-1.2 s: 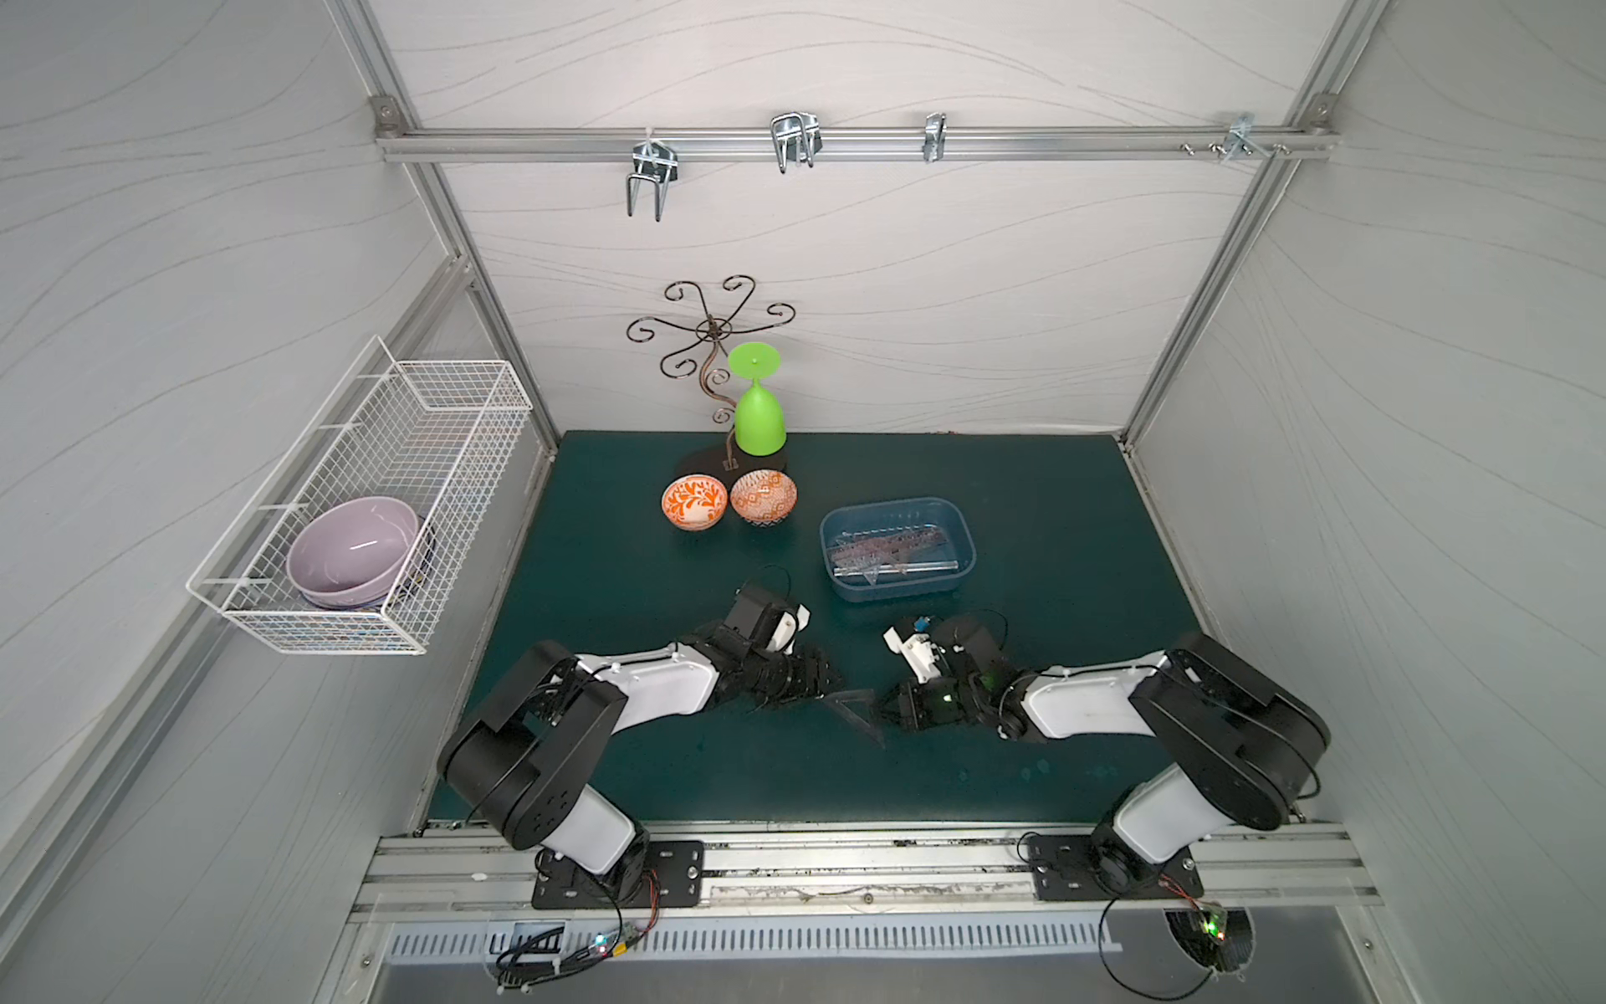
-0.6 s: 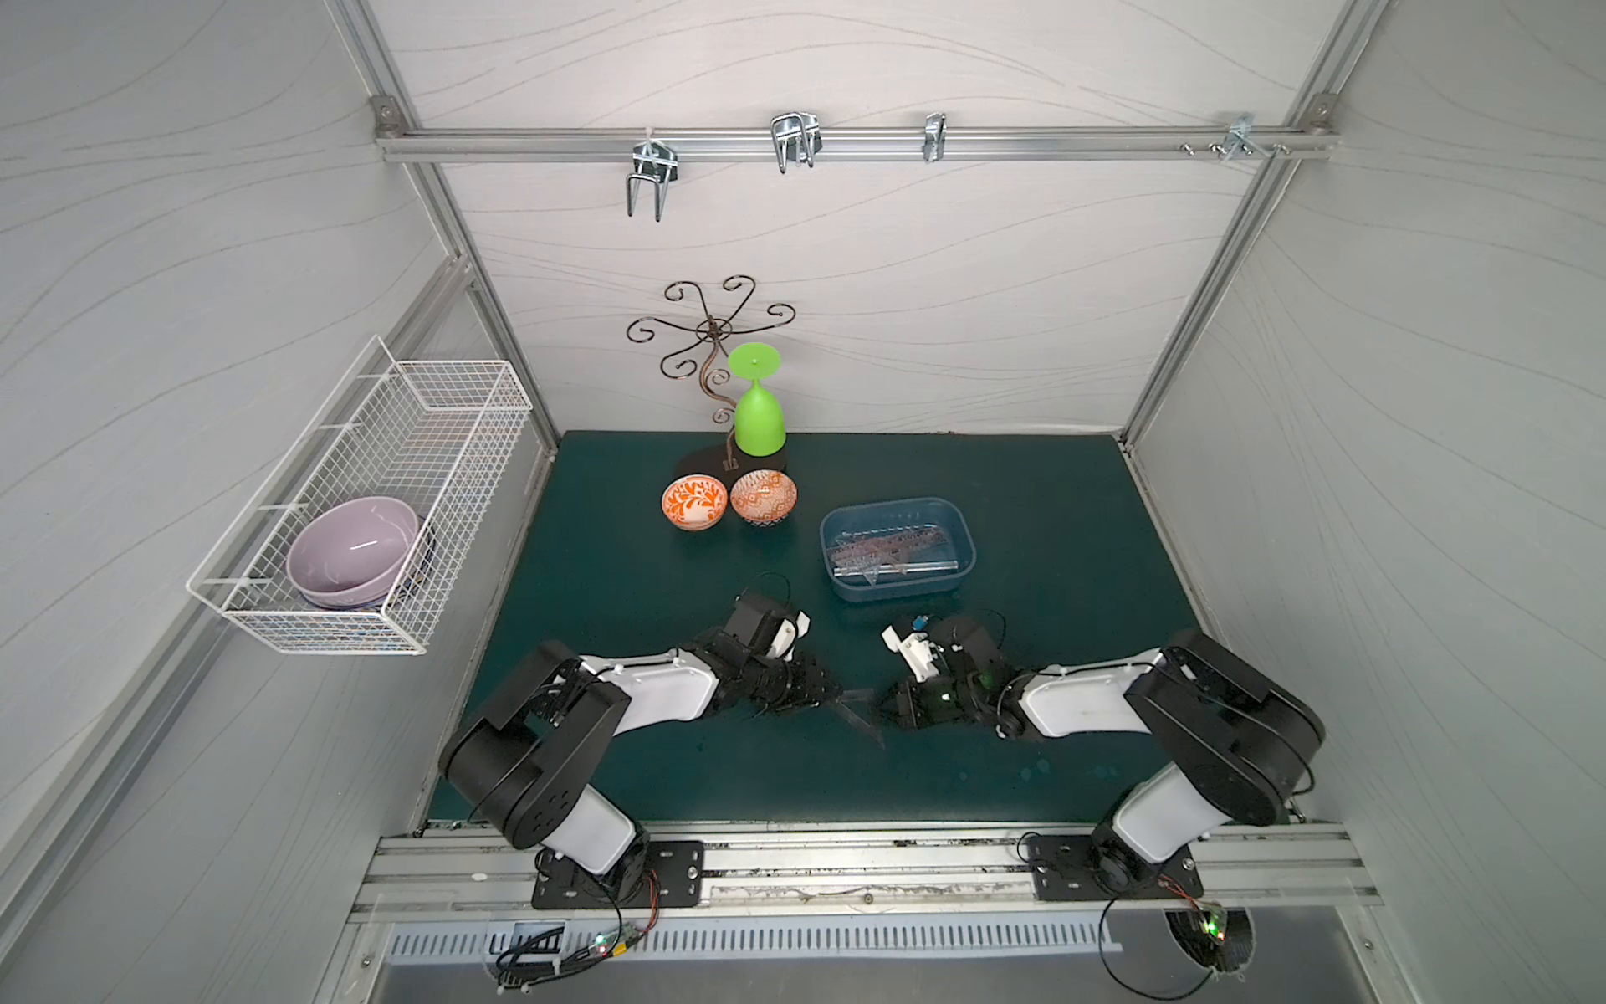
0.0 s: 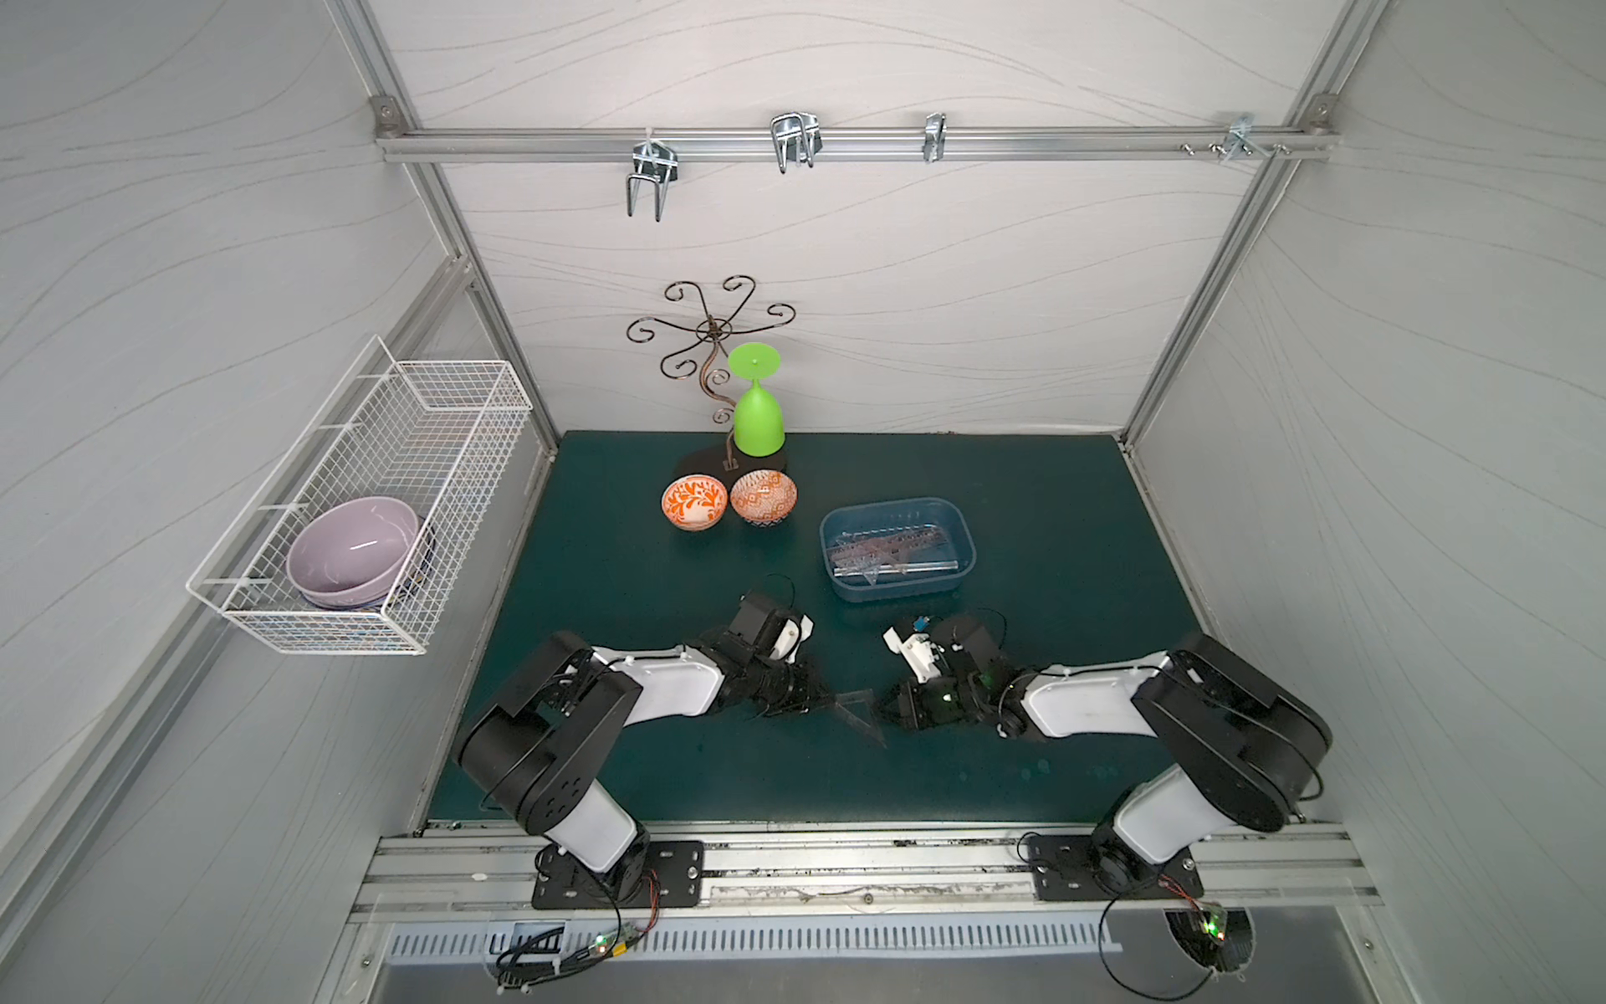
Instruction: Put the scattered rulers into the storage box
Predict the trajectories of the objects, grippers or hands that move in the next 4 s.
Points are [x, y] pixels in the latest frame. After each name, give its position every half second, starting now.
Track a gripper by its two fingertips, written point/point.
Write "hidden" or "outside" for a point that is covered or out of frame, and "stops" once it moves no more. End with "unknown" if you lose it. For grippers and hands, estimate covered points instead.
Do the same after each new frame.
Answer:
clear triangle ruler: [861, 713] [863, 683] [883, 643] [885, 615] [881, 539] [871, 546] stops
left gripper: [833, 695]/[828, 705] [831, 660]/[828, 673] [843, 627]/[841, 638] [835, 617]/[832, 633] [799, 602]/[797, 630] [792, 616]/[789, 644] [765, 605]/[762, 635] [698, 632]/[693, 659] [698, 595]/[695, 617]
right gripper: [878, 700]/[881, 715] [908, 660]/[911, 675] [886, 635]/[893, 653] [894, 596]/[898, 608] [891, 523]/[894, 533] [875, 524]/[883, 535] [910, 522]/[919, 538] [1013, 584]/[1018, 609] [1009, 580]/[1011, 605]

